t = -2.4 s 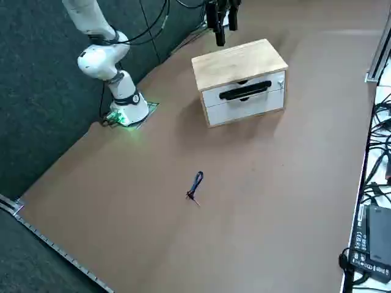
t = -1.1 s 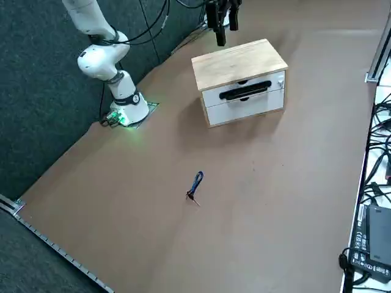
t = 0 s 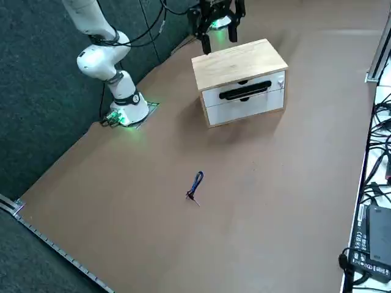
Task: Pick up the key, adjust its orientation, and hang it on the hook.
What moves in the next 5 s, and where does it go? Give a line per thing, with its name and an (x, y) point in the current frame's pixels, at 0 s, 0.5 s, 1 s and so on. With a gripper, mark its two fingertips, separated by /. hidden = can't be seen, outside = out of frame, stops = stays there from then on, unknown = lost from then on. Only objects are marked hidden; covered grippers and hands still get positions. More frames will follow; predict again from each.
gripper: (206, 54)/(233, 42) (196, 67)/(227, 61) (194, 81)/(225, 81) (191, 90)/(221, 92) (186, 107)/(215, 111) (183, 128)/(209, 133) (177, 145)/(202, 151) (176, 159)/(199, 166) (180, 167)/(202, 173) (184, 170)/(205, 176) (186, 174)/(207, 180)

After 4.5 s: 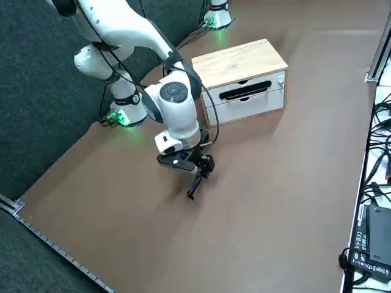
key with blue strap: (195, 188) (195, 188) (195, 188) (195, 188) (195, 188) (191, 188) (187, 189) (189, 186) (191, 184) (202, 172) (213, 160)
gripper: (184, 170)/(205, 176) (186, 174)/(207, 180) (187, 175)/(208, 180) (187, 175)/(207, 180) (189, 177)/(205, 181) (190, 177)/(199, 180) (187, 180)/(192, 181) (193, 177)/(193, 177) (195, 175)/(196, 175) (205, 164)/(206, 164) (212, 152)/(213, 152)

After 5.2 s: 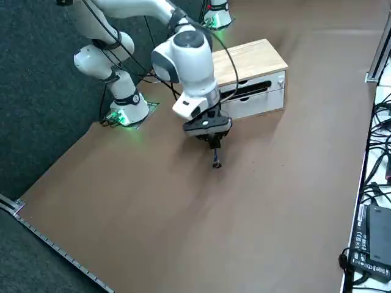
key with blue strap: (216, 156) (229, 143) (242, 131) (253, 117) (260, 110) (264, 105) (269, 100) (273, 97) (275, 94) stops
gripper: (214, 148)/(215, 148) (222, 138)/(223, 138) (231, 127)/(231, 126) (240, 115)/(241, 114) (250, 113)/(250, 112) (259, 109)/(259, 108) (262, 104)/(262, 104) (268, 100)/(267, 99) stops

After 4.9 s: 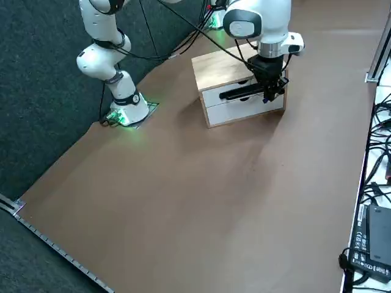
gripper: (269, 99)/(268, 99) (268, 100)/(268, 100) (268, 101)/(267, 101) (268, 101)/(267, 100) (269, 101)/(266, 100) (277, 104)/(262, 96) (279, 104)/(261, 95) (288, 97)/(269, 89) (285, 97)/(268, 86) (266, 81)/(256, 67) (242, 64)/(244, 49)

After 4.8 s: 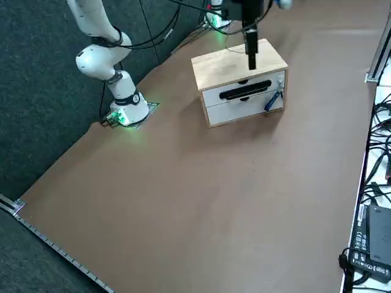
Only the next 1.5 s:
gripper: (252, 70)/(249, 55) (231, 53)/(238, 38) (223, 45)/(234, 31) (217, 41)/(230, 28)

